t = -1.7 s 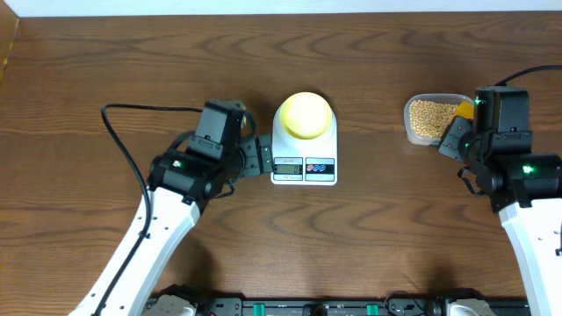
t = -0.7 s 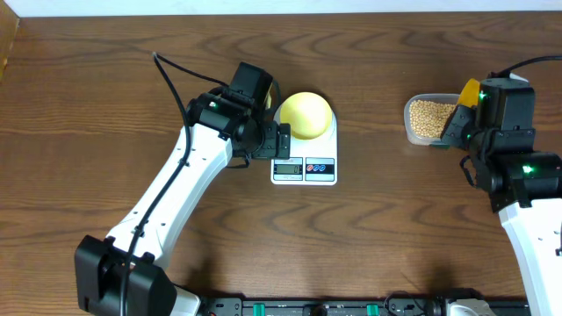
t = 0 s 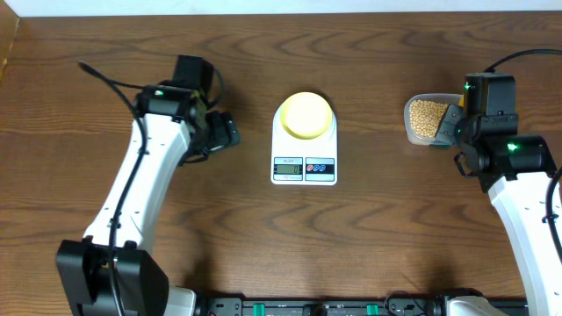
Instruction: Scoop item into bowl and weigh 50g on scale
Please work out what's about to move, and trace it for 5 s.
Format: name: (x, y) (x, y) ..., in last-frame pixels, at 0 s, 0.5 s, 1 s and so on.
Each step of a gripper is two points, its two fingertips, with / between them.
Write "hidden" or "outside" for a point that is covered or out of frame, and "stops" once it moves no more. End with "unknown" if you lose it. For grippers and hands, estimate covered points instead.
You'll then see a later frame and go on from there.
yellow measuring scoop: (466, 109) (471, 104) (475, 98) (470, 96) (460, 113) (466, 110) (456, 125) (453, 120) (447, 120) (442, 122) (443, 123)
robot's left gripper: (186, 152)/(227, 138) (179, 147)/(219, 130) stops
robot's right gripper: (463, 120)/(463, 120) (467, 111)/(467, 111) (474, 105)/(474, 105) (467, 105)/(467, 105) (458, 126)/(458, 126) (466, 124)/(466, 124) (464, 133)/(464, 133) (462, 127)/(462, 127) (449, 127)/(449, 127) (451, 130)/(451, 130) (456, 137)/(456, 137)

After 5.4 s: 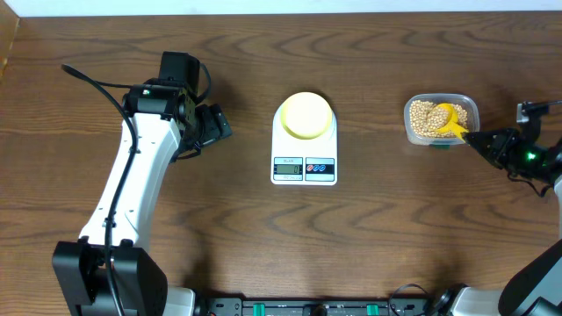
yellow measuring scoop: (450, 122) (459, 120) (460, 111) (430, 106) (392, 103) (343, 93) (321, 98) (315, 106) (318, 100) (315, 94) (357, 84)
robot's right gripper: (470, 136)/(470, 136) (484, 135)/(484, 135) (489, 131)/(489, 131) (471, 129)/(471, 129) (422, 118)/(422, 118) (369, 102)/(369, 102) (338, 110)/(338, 110) (330, 119)/(330, 119) (333, 117)/(333, 117) (327, 114)/(327, 114) (342, 106)/(342, 106)

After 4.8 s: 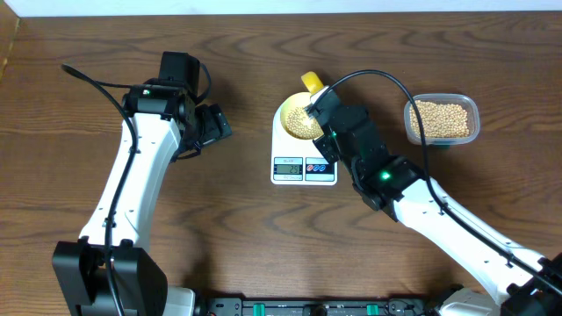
yellow measuring scoop: (317, 90) (416, 75) (479, 112) (448, 120) (436, 121) (436, 123) (445, 125) (465, 119) (466, 120) (440, 121) (410, 115)
robot's right gripper: (328, 113)/(328, 113) (424, 102)/(424, 102) (477, 128)/(477, 128) (445, 136)/(445, 136) (437, 133)/(437, 133) (446, 135)/(446, 135) (463, 143)/(463, 143) (489, 142)/(489, 142) (490, 148)/(490, 148) (469, 145)/(469, 145) (438, 137)/(438, 137)

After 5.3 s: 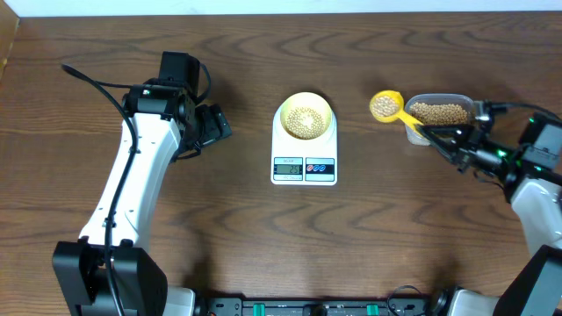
yellow measuring scoop: (394, 111) (357, 99) (340, 100) (323, 100) (323, 104) (322, 104) (316, 108) (320, 104) stops
robot's right gripper: (422, 128)/(422, 128) (376, 111)/(376, 111) (350, 110)/(350, 110) (343, 117)/(343, 117) (345, 121)/(345, 121) (345, 121)/(345, 121) (339, 125)/(339, 125) (343, 122)/(343, 122) stops

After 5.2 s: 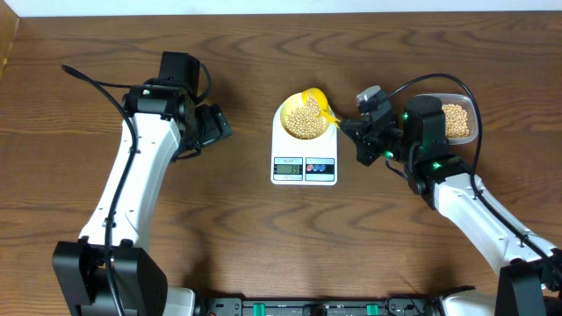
yellow measuring scoop: (320, 105) (319, 105) (319, 105) (319, 105) (318, 105) (318, 104) (318, 104) (318, 104) (318, 104) (318, 98) (338, 82)
robot's right gripper: (343, 124)/(343, 124) (343, 124)/(343, 124) (343, 124)/(343, 124) (343, 124)/(343, 124) (344, 124)/(344, 124) (342, 124)/(342, 124) (342, 124)/(342, 124) (342, 124)/(342, 124) (342, 124)/(342, 124) (341, 121)/(341, 121) (350, 105)/(350, 105)

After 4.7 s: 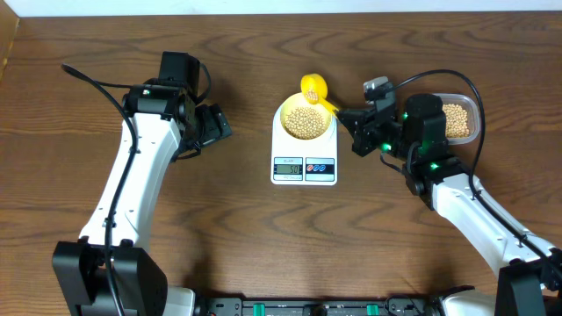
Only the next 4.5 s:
yellow measuring scoop: (319, 93) (350, 75) (414, 90) (449, 118) (448, 125) (450, 130) stops
robot's right gripper: (341, 113)/(341, 113) (370, 96)/(370, 96) (426, 105)/(426, 105) (454, 131)/(454, 131) (442, 129)/(453, 146) (443, 139)/(468, 172) (480, 145)/(514, 180) (503, 146)/(541, 182) (478, 162)/(516, 194) (459, 191)/(498, 223)

